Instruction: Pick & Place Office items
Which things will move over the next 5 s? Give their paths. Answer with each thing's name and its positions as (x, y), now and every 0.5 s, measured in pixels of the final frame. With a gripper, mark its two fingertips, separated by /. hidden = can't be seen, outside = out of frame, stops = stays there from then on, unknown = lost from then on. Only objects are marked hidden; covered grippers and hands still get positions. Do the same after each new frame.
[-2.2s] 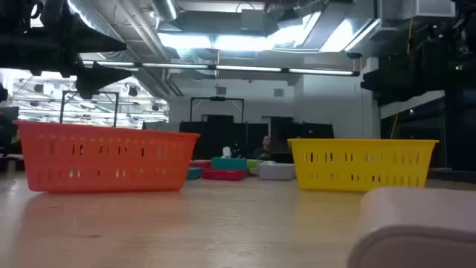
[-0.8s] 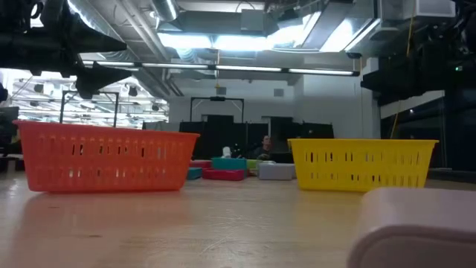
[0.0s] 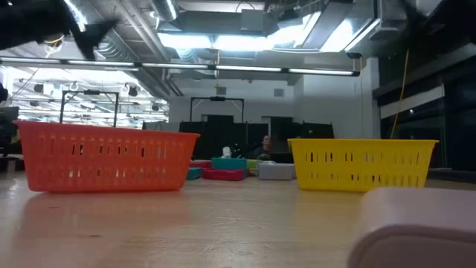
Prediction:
robot's left gripper: (123, 13)/outside outside outside (113, 11)/outside outside (120, 2)/outside (38, 76)/(65, 72) (63, 130)/(102, 126) (83, 152)/(116, 152) (85, 163)/(113, 166) (92, 167)/(107, 168)

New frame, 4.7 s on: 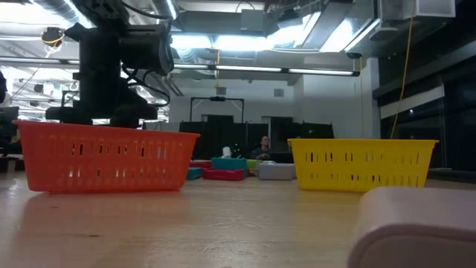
small white and orange item: hidden hidden (138, 69) (111, 105) (95, 127) hidden hidden hidden hidden hidden hidden
robot's left gripper: (90, 166)/(112, 169) (101, 160)/(114, 160) (140, 81)/(143, 66) (117, 113)/(117, 102) (119, 110)/(121, 91) (153, 78)/(169, 61) (184, 83)/(183, 79) (180, 138)/(168, 140) (198, 154)/(186, 159) (200, 167)/(190, 174) (196, 170)/(191, 172)

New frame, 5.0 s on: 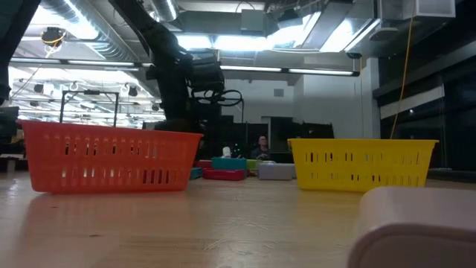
pinkish-red box: (199, 165) (193, 106) (154, 69) hidden hidden hidden hidden hidden hidden hidden hidden
robot's left gripper: (196, 170)/(191, 172) (190, 113)/(186, 107) (151, 88)/(140, 69) (143, 109)/(133, 90) (212, 98)/(232, 75) (204, 142)/(226, 125) (218, 151)/(240, 138) (213, 153)/(234, 142) (214, 160)/(235, 149) (217, 159)/(238, 147) (205, 164)/(227, 155)

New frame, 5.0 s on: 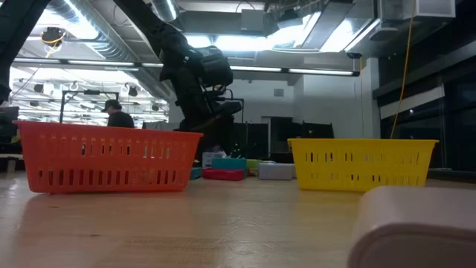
light gray box: (213, 162) (207, 162) (210, 145) (163, 83) (125, 93) (123, 151) (130, 169) (136, 176) stops
robot's left gripper: (205, 164)/(227, 155) (194, 170)/(216, 166) (197, 156)/(205, 155) (154, 88)/(159, 80) (121, 97)/(124, 86) (133, 100)/(143, 87) (177, 113)/(180, 105) (170, 131)/(191, 120) (218, 115)/(220, 110) (247, 134)/(243, 134) (254, 144)/(246, 148)

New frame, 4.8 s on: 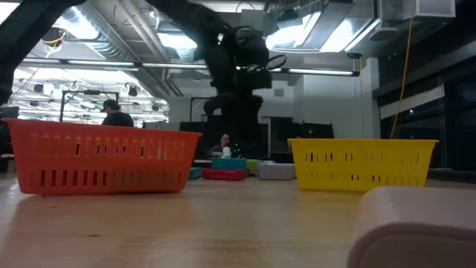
lime green box: (254, 165) (254, 165) (255, 165) (235, 129) (215, 94) (178, 78) (130, 76) (145, 132) (157, 140) (155, 147) (155, 147)
robot's left gripper: (256, 140)/(248, 143) (254, 156)/(246, 160) (256, 163)/(251, 166) (255, 148)/(254, 149) (214, 106)/(212, 100) (187, 61)/(181, 51) (133, 71)/(124, 63) (139, 128)/(140, 123) (152, 134)/(153, 130) (157, 131)/(159, 127) (170, 70)/(161, 55)

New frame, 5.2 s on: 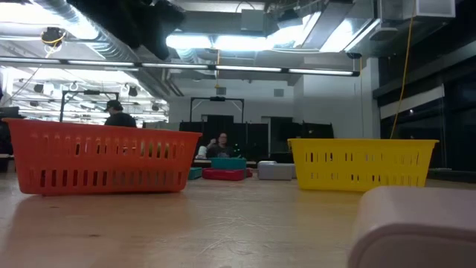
pale pink box: (422, 235) (422, 235) (422, 235) (422, 235) (422, 235) (422, 235) (422, 235) (422, 235) (403, 232) (317, 219) (178, 90)
robot's left gripper: (164, 59)/(139, 48) (190, 30)/(188, 20) (153, 13)/(146, 5) (139, 8)/outside outside outside outside outside outside stops
robot's right gripper: outside outside outside outside outside outside/(294, 1) outside/(263, 160) outside/(274, 183) outside/(316, 226) outside/(281, 207) (180, 60)/(173, 71)

